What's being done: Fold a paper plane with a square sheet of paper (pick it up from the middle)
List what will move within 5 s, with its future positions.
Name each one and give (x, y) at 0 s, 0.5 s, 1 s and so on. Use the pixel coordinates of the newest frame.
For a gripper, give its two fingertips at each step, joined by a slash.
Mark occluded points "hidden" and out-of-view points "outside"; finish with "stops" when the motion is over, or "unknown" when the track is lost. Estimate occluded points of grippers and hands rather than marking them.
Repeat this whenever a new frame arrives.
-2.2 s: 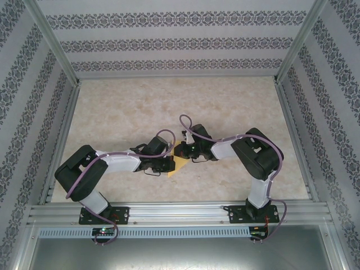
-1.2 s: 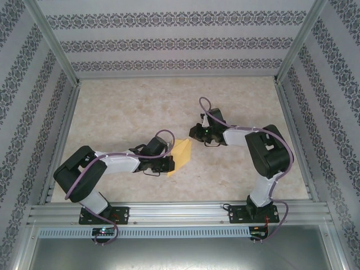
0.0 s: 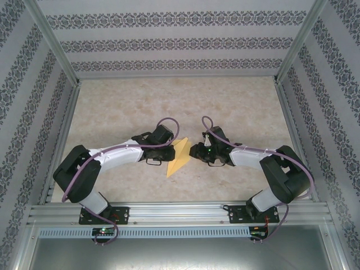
robot's left gripper: (170, 156)/(173, 156) (172, 158)/(175, 158) (174, 159)/(175, 160) (173, 163)/(176, 163) (178, 166)/(179, 166) (172, 176)/(174, 176) (174, 170)/(175, 170) (175, 174)/(176, 174) (170, 176)/(172, 176) (174, 158)/(176, 158) (173, 157)/(175, 158)
robot's right gripper: (190, 154)/(194, 156) (186, 152)/(187, 153) (180, 151)/(180, 151) (179, 150)/(180, 150) (179, 150)/(180, 150) (179, 150)/(180, 150) (179, 150)/(180, 150) (179, 150)/(180, 151) (178, 150)/(179, 151) (185, 142)/(188, 143) (192, 152)/(196, 154)

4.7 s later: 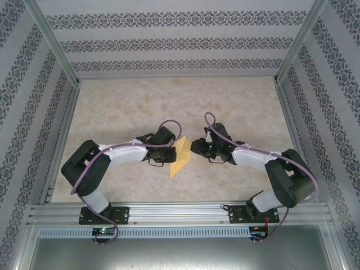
robot's right gripper: (191, 148)/(195, 150) (191, 154)/(194, 156) (189, 155)/(193, 157) (189, 154)/(192, 156) (188, 154)/(192, 156) (183, 150)/(187, 152) (181, 150)/(185, 152) (179, 148)/(184, 150) (182, 150)/(186, 153) (179, 151)/(182, 152) (179, 152)/(179, 152)

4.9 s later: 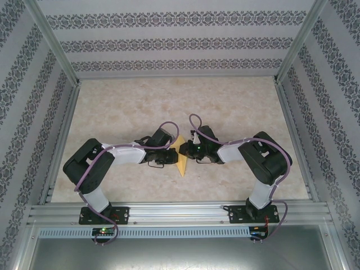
yellow folded paper: (180, 154) (194, 146) hidden (182, 152) (176, 155) (176, 155) (176, 155) (176, 155) (177, 155) (178, 155) (180, 156)
robot's left gripper: (175, 160)/(177, 160) (169, 153)/(172, 153) (148, 148)/(153, 147) (138, 149)/(144, 147) (138, 150)/(144, 147) (155, 151)/(162, 149) (160, 154)/(167, 152) stops
robot's right gripper: (179, 151)/(180, 152) (187, 140)/(187, 140) (202, 137)/(202, 137) (185, 149)/(186, 149) (172, 151)/(183, 150) (179, 150)/(180, 151) (184, 152)/(186, 153) (187, 150)/(189, 151) (177, 147)/(179, 148) (182, 147)/(184, 148) (182, 152)/(183, 153)

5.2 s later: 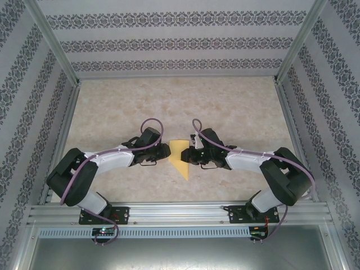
robot's left gripper: (162, 154)/(168, 152) (163, 155)/(170, 153) (167, 156)/(174, 154) (171, 156)/(177, 153) (175, 152)/(180, 149) (179, 147)/(180, 146) (175, 145)/(176, 145) (175, 145)/(176, 145) (176, 145)/(176, 144) (175, 145)/(177, 144) (161, 139)/(168, 134)
robot's right gripper: (181, 158)/(182, 158) (185, 165)/(187, 165) (186, 164)/(187, 164) (186, 164)/(187, 164) (186, 164)/(187, 164) (186, 163)/(187, 164) (179, 161)/(186, 158) (177, 169)/(182, 164) (181, 165)/(183, 163) (183, 163)/(183, 163) (184, 161)/(184, 161)

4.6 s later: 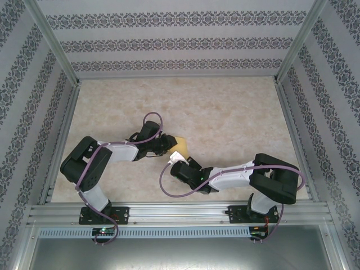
yellow folded paper: (181, 152) (181, 149) (181, 146) stops
robot's left gripper: (174, 146)/(177, 143) (159, 138)/(166, 133) (159, 141)/(167, 137) (173, 143)/(180, 140) (182, 143)/(188, 140) stops
robot's right gripper: (182, 163)/(182, 163) (184, 160)/(184, 160) (185, 157)/(185, 157) (186, 154)/(186, 154) (185, 153)/(186, 153) (184, 155)/(189, 155) (182, 155)/(189, 151) (183, 156)/(188, 153) (185, 153)/(185, 153) stops

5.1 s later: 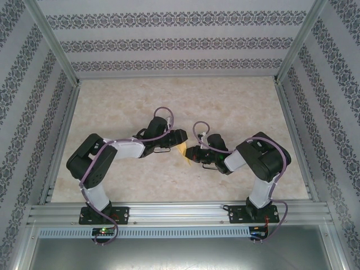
robot's right gripper: (184, 153)/(184, 153) (184, 153)/(184, 153) (184, 153)/(184, 153) (185, 153)/(186, 154) (188, 155)/(190, 156) (185, 154)/(193, 153) (186, 156)/(192, 155) (188, 156)/(191, 156) (188, 157)/(191, 157) (191, 158)/(191, 158) (191, 158)/(191, 158)

